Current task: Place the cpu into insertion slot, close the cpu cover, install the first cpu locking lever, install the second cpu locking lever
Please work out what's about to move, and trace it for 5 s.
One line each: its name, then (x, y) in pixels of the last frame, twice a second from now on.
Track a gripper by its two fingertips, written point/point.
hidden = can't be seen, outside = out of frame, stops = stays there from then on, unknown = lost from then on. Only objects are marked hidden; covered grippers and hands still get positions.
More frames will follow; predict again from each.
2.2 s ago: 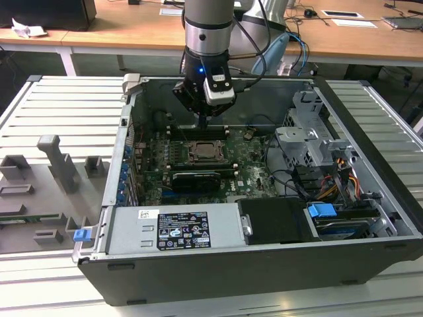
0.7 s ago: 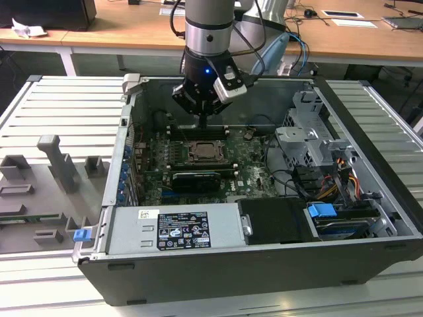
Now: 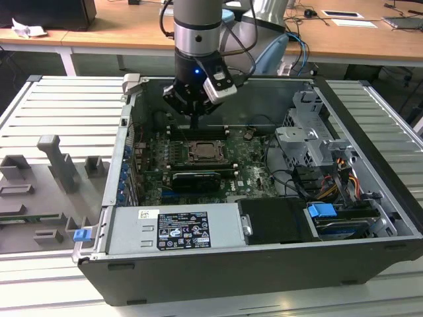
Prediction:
metal cpu locking lever: (183, 134) (183, 134) (183, 134) (183, 134) (187, 133) (195, 134) (202, 135) stops
gripper: (194, 131)/(194, 131) (182, 132)/(182, 132) (170, 133)/(170, 133) (169, 131)/(169, 131) (176, 130)/(176, 130) (191, 131)/(190, 131) (198, 133)/(198, 133) (199, 132)/(199, 132) (200, 134)/(199, 134) (203, 135)/(203, 135) (206, 136)/(205, 136)

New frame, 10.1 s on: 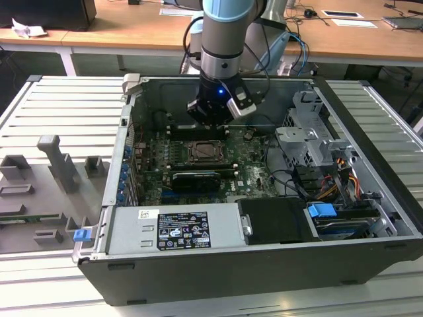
gripper: (211, 138)/(211, 138) (212, 139)/(211, 139) (212, 140)/(211, 140) (212, 141)/(212, 141) (212, 142)/(212, 142) (213, 139)/(212, 139) (213, 131)/(213, 131) (214, 139)/(214, 139) (215, 149)/(215, 149) (215, 152)/(215, 152) (211, 157)/(211, 157)

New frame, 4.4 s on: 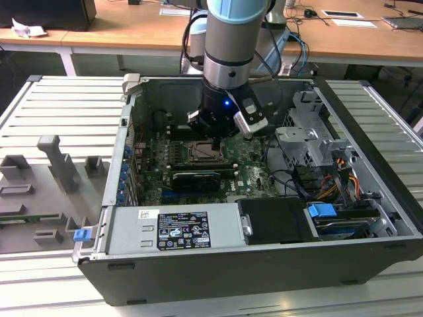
metal cpu locking lever: (207, 155) (206, 156) (206, 157) (205, 158) (205, 159) (204, 161) stops
gripper: (215, 151)/(215, 151) (213, 156)/(213, 156) (204, 158)/(204, 158) (203, 159)/(203, 159) (202, 160)/(202, 160) (197, 162)/(197, 162) (194, 165)/(193, 165) (189, 166)/(188, 166) stops

